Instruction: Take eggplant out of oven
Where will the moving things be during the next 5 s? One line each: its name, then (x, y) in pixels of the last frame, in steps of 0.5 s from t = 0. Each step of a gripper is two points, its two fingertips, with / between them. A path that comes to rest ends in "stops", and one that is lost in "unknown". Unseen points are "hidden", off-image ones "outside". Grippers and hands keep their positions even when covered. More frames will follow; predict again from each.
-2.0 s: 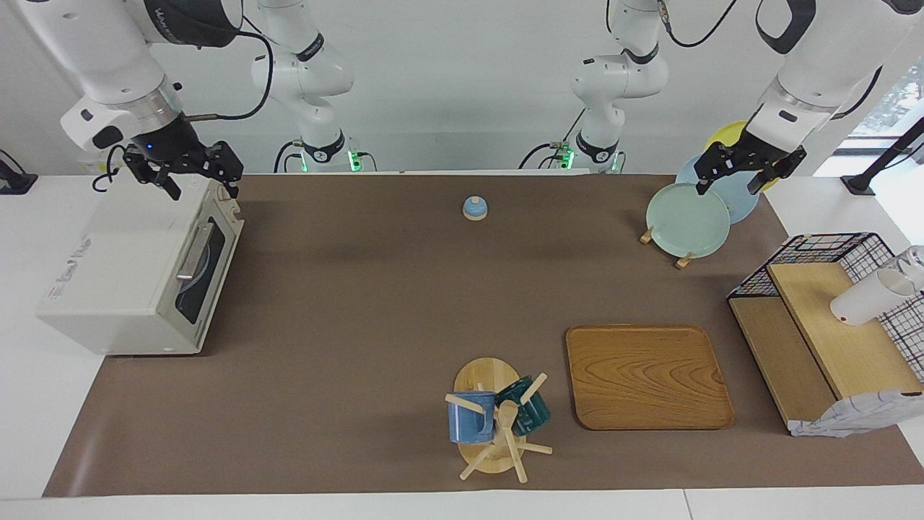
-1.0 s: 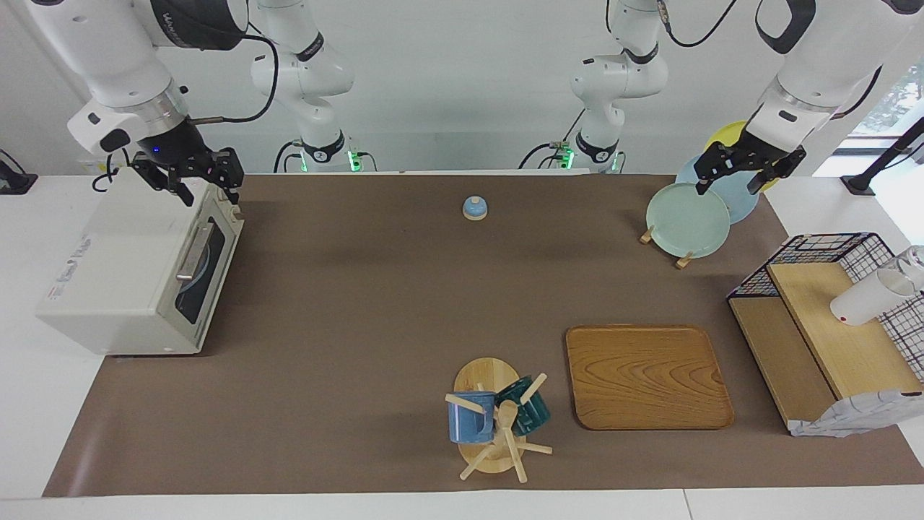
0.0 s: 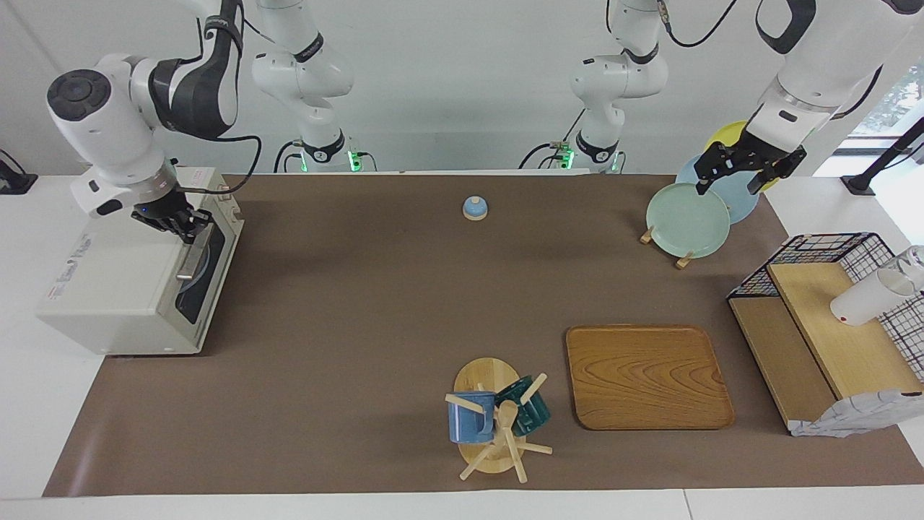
toaster oven door: (205, 274) (205, 274) (209, 275) (218, 276) (236, 281) (246, 290) stops
light blue plate: (198, 267) (198, 267) (198, 267) (198, 267) (198, 267) (198, 267) (198, 267) (203, 267) (201, 267) (217, 273) (286, 273)
dark purple eggplant: hidden hidden hidden hidden hidden (204, 263) (204, 263) (205, 267) (204, 267) (222, 271) (285, 272)
robot's right gripper: (190, 238)/(190, 238) (196, 248)/(196, 248) (199, 249)/(199, 249) (220, 257)/(220, 257) (272, 289)/(273, 289) (289, 312)/(290, 312) (309, 311)/(309, 311) (241, 269)/(269, 273) (230, 276)/(254, 281) (254, 272)/(256, 273) (319, 261)/(320, 261)

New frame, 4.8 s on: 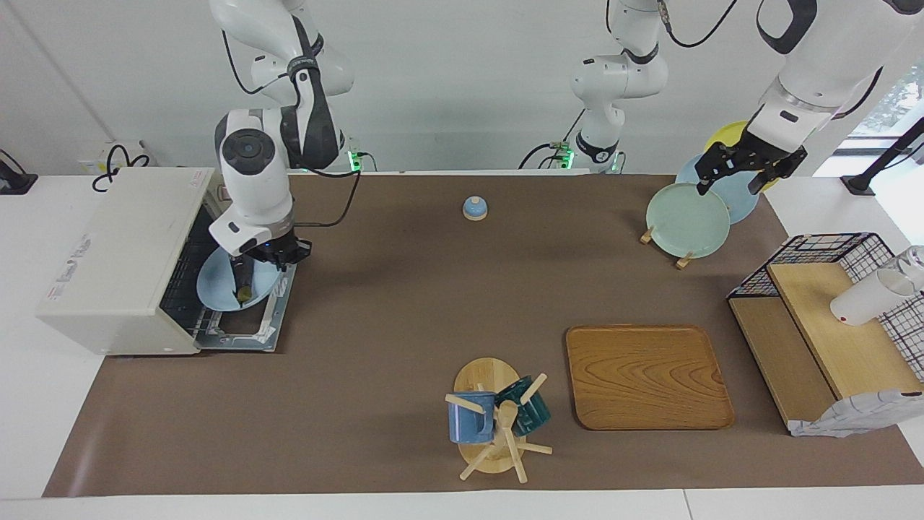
toaster oven door: (250, 293) (250, 293) (250, 293) (250, 293) (250, 293) (250, 293) (250, 293) (250, 293) (247, 291) (231, 283) (205, 274)
light blue plate: (238, 276) (336, 271) (434, 275) (473, 281) stops
dark purple eggplant: (243, 273) (329, 271) (422, 275) (461, 280) stops
robot's left gripper: (703, 190)/(750, 189) (703, 191)/(750, 189) (706, 191)/(753, 190) (708, 192)/(755, 190) (712, 194)/(759, 192) (626, 208)/(670, 202) (504, 232)/(543, 225) (453, 273)/(487, 264) (450, 285)/(482, 275) (448, 286)/(472, 278) (452, 283)/(462, 280)
robot's right gripper: (285, 267)/(286, 267) (377, 264)/(379, 264) (484, 274)/(485, 274) (508, 283)/(511, 284) (474, 255)/(496, 261) (341, 269)/(341, 269) (303, 284)/(303, 284) (297, 284)/(297, 284) (294, 285)/(294, 285) (264, 264)/(264, 264) (195, 241)/(195, 241)

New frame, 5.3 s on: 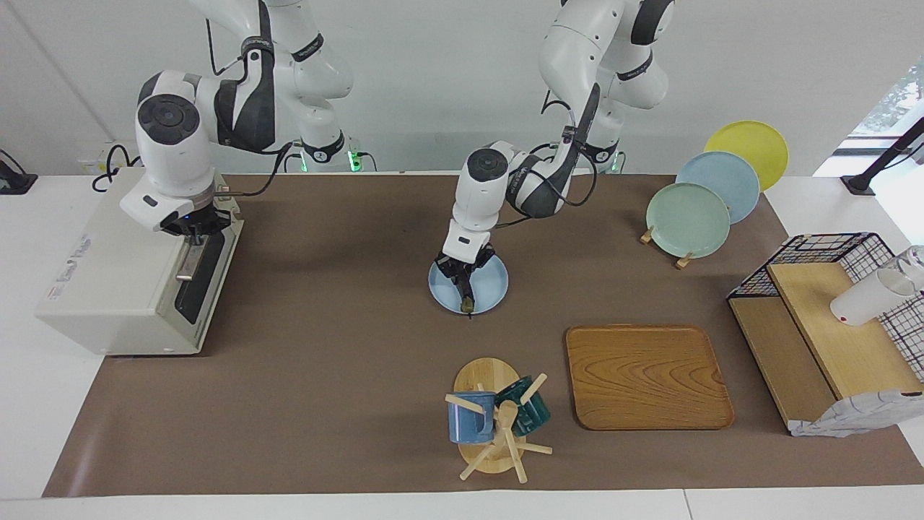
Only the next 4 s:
dark purple eggplant: (461, 282) (527, 291) (652, 346) (664, 376) (674, 402) stops
robot's left gripper: (464, 280)/(474, 276) (555, 301)/(566, 296) (646, 345)/(658, 342) (673, 396)/(686, 395) (662, 393)/(696, 390) (693, 359)/(736, 353) (723, 227)/(771, 221) (702, 171)/(747, 165) (685, 183)/(729, 179)
robot's right gripper: (200, 229)/(203, 229) (165, 187)/(203, 187) (154, 184)/(207, 183) (145, 184)/(198, 185) (147, 189)/(199, 192) (144, 192)/(196, 195) (122, 181)/(173, 187) (133, 179)/(185, 184) (135, 179)/(186, 183)

